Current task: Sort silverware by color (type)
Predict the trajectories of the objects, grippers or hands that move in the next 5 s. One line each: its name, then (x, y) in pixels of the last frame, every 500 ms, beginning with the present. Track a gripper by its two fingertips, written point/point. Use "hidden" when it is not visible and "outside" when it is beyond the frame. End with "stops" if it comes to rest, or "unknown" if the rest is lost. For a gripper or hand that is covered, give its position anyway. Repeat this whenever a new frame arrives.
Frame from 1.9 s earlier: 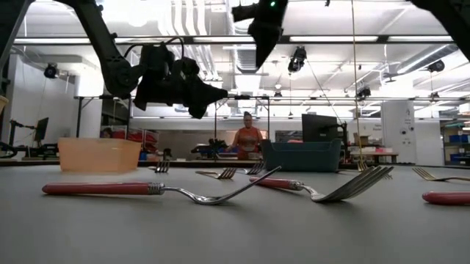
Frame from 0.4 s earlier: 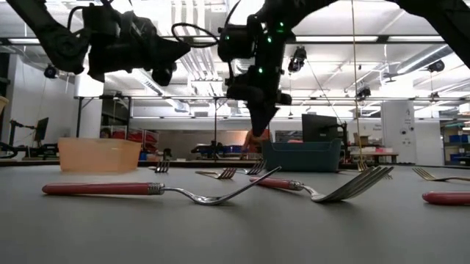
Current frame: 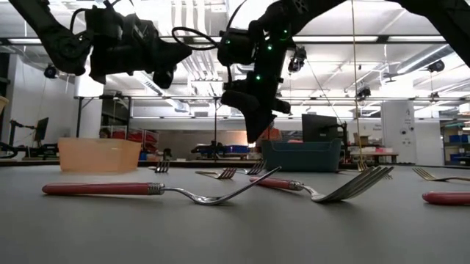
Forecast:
fork with coral-pink handle: (241, 170) (241, 170) (241, 170) (241, 170) (241, 170) (241, 170) (242, 170) (245, 170) (247, 170) (252, 170) (257, 170)
robot's right gripper: (252, 142)/(252, 142) (242, 140)/(250, 140) (237, 146)/(250, 146) (233, 148)/(246, 149) (236, 157)/(250, 157) (238, 163)/(251, 164) (245, 172)/(258, 171) (252, 174)/(263, 173) (256, 175)/(261, 174) (261, 174)/(261, 174) (278, 150)/(278, 150)

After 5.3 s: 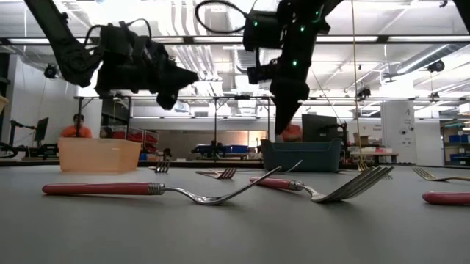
robot's left gripper: (198, 79)/(197, 77) (222, 85)/(220, 79) (238, 97)/(236, 92) (247, 118)/(246, 115) (247, 145)/(246, 142) (251, 163)/(252, 163) (250, 167)/(251, 167) (249, 169)/(249, 169) (250, 167)/(250, 166) (248, 170)/(249, 170) (246, 173)/(246, 174)
robot's right gripper: (278, 133)/(278, 133) (276, 131)/(276, 131) (271, 93)/(271, 93) (263, 76)/(263, 76) (267, 87)/(267, 87) (268, 91)/(268, 91) stops

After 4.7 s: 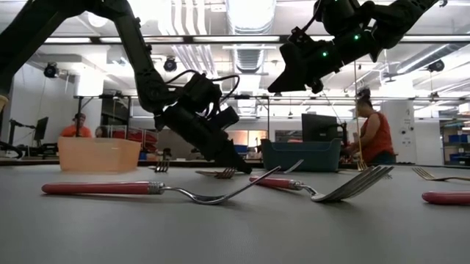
fork with coral-pink handle: (259, 171) (258, 171) (249, 147) (222, 111) (218, 90) (234, 84) (249, 83) (255, 84) (256, 89) (261, 102) (281, 100)
robot's left gripper: (247, 171)/(248, 171) (246, 174)/(246, 174) (245, 145)/(245, 144) (215, 107)/(215, 107) (219, 88)/(219, 88) (234, 82)/(234, 82) (252, 85)/(252, 85) (253, 84)/(253, 84) (253, 85)/(254, 84) (254, 87)/(256, 86) (241, 69)/(241, 65)
robot's right gripper: (268, 91)/(268, 91) (268, 91)/(268, 91) (268, 91)/(268, 91) (269, 89)/(269, 89) (265, 75)/(269, 81) (262, 66)/(272, 81) (265, 67)/(274, 80) (271, 73)/(272, 75) (270, 75)/(270, 75) (269, 84)/(269, 84) (269, 77)/(269, 77)

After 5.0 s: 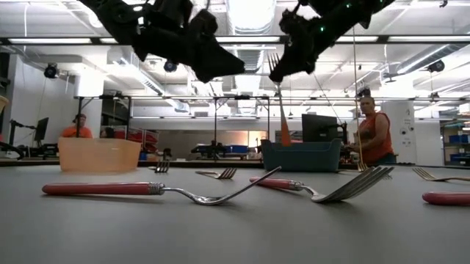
fork with coral-pink handle: (281, 100) (273, 93) (273, 91) (272, 89) (270, 91) (268, 93) (268, 94) (266, 95) (248, 95) (231, 78) (227, 68)
robot's left gripper: (241, 69)/(241, 65) (241, 72)/(241, 66) (269, 86)/(268, 76) (272, 83)/(272, 81) (272, 83)/(272, 83) (269, 87)/(269, 87) (269, 87)/(269, 87) (268, 89)/(268, 89) (250, 89)/(250, 89) (230, 71)/(230, 71) (227, 63)/(227, 63)
robot's right gripper: (269, 77)/(269, 77) (263, 68)/(263, 68) (260, 64)/(260, 64) (260, 64)/(260, 64) (261, 67)/(263, 69) (260, 65)/(265, 72) (258, 60)/(265, 68) (257, 55)/(264, 63) (254, 37)/(262, 47) (256, 59)/(264, 67) (237, 78)/(248, 79)

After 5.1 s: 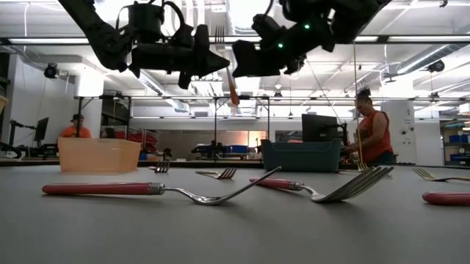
fork with coral-pink handle: (227, 67) (227, 66) (228, 66) (228, 66) (228, 67) (229, 68) (232, 73) (253, 89) (278, 109) (294, 123) (306, 131)
robot's left gripper: (227, 63)/(227, 63) (228, 62)/(228, 62) (228, 62)/(228, 62) (228, 62)/(228, 62) (228, 63)/(228, 63) (228, 64)/(228, 64) (227, 74)/(230, 70) (218, 89)/(222, 84) (205, 60)/(209, 58) (189, 65)/(194, 64) (179, 58)/(185, 58)
robot's right gripper: (235, 77)/(246, 77) (222, 77)/(234, 75) (223, 77)/(235, 76) (228, 77)/(230, 77) (229, 78)/(229, 78) (229, 80)/(230, 80) (233, 84)/(233, 84) (257, 98)/(257, 98) (273, 110)/(273, 110) (300, 128)/(300, 128) (314, 130)/(314, 130)

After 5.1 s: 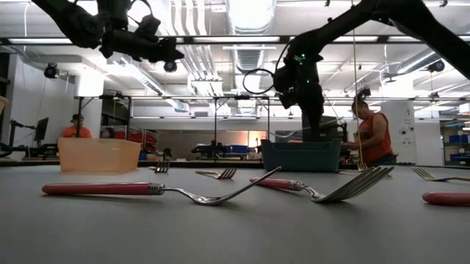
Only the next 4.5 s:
fork with coral-pink handle: (308, 131) (303, 133) (306, 139) (304, 144) (303, 144) hidden hidden hidden hidden hidden
robot's right gripper: (316, 132)/(316, 132) (308, 139)/(308, 139) (310, 144)/(310, 144) (309, 149)/(309, 149) (307, 149)/(307, 149) (308, 149)/(308, 149) (292, 151)/(293, 151) (288, 159)/(289, 158) (286, 158)/(287, 157) (289, 163)/(289, 162)

